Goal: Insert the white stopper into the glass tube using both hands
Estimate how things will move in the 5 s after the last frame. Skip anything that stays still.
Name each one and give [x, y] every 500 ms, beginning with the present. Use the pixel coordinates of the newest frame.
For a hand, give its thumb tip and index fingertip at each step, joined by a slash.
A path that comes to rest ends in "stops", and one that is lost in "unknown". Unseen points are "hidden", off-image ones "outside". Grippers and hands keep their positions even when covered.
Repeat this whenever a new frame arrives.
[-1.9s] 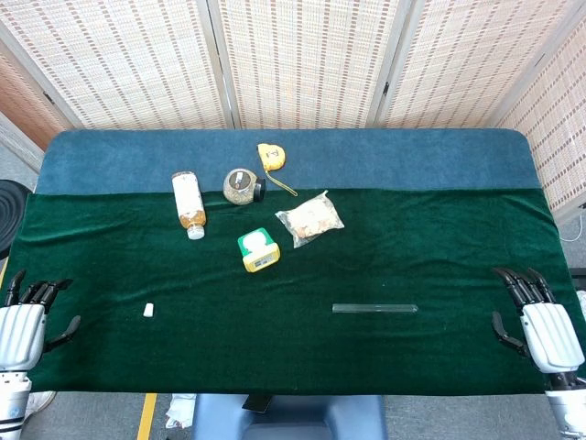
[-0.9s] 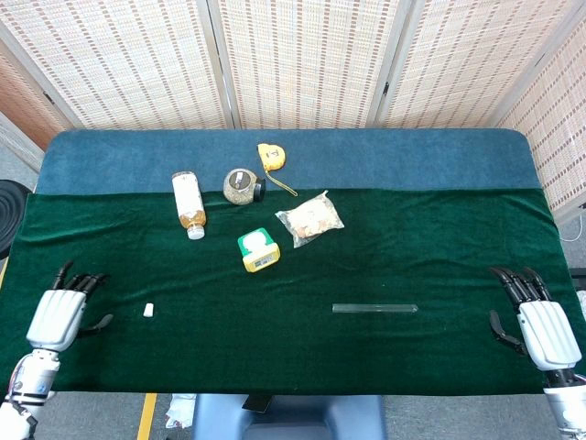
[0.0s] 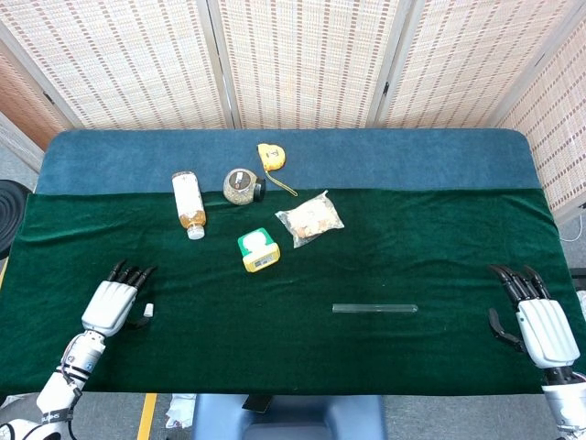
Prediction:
white stopper: [148, 310] [148, 309] [147, 305] [146, 300] stops
left robot hand: [149, 317]/[156, 267] [149, 315]/[156, 265] [148, 311]/[153, 261] [146, 304]/[149, 253] [146, 299]/[148, 248] [144, 297]/[146, 248] [142, 300]/[145, 264] [145, 306]/[148, 284] [149, 304]/[152, 288] stops

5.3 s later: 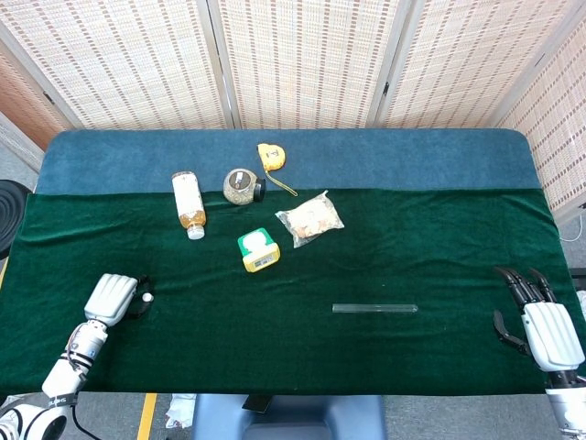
white stopper: [147, 297] [148, 296] [152, 291] [156, 291] [156, 297] [156, 299] [156, 300] [157, 292] [164, 281] [190, 276] [212, 286]
clear glass tube: [375, 308] [375, 308] [375, 308] [375, 308] [375, 308] [375, 308] [375, 308] [367, 306] [351, 303] [308, 296] [286, 296]
left robot hand: [149, 301]/[151, 291] [149, 300]/[150, 291] [152, 295]/[151, 285] [155, 295]/[155, 284] [155, 302]/[154, 291] [155, 304]/[154, 293] [155, 304]/[154, 293] [156, 296]/[155, 285] [162, 286]/[161, 275] [186, 282]/[185, 269] [208, 291]/[208, 279]
right robot hand: [496, 311]/[494, 268] [497, 312]/[494, 268] [477, 307]/[471, 272] [434, 304]/[425, 282] [400, 314]/[392, 293] [381, 315]/[374, 297] [377, 312]/[371, 299] [369, 311]/[364, 299] [351, 308]/[348, 296] [305, 301]/[304, 288] [283, 302]/[281, 289]

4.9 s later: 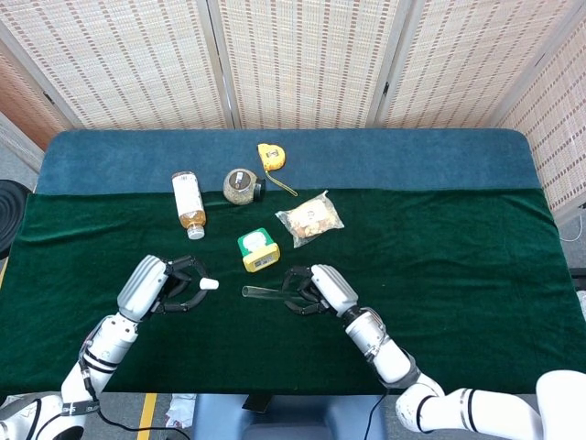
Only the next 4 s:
white stopper: [209, 284] [222, 291] [229, 293] [228, 292] [229, 294] [230, 294] [227, 296] [242, 295] [262, 297]
clear glass tube: [288, 296] [279, 297] [275, 297] [274, 297] [272, 297] [270, 297] [269, 296] [286, 293] [304, 293]
left robot hand: [205, 290]/[205, 277] [219, 298]/[220, 285] [225, 300]/[226, 286] [224, 299]/[225, 285] [225, 299]/[226, 286] [226, 300]/[227, 286] [224, 303]/[230, 268] [204, 299]/[207, 242] [184, 295]/[180, 232]
right robot hand: [285, 302]/[283, 289] [276, 302]/[275, 290] [274, 302]/[272, 290] [274, 302]/[272, 290] [272, 302]/[270, 290] [268, 302]/[267, 290] [269, 302]/[268, 290] [289, 299]/[287, 286] [308, 298]/[305, 286]

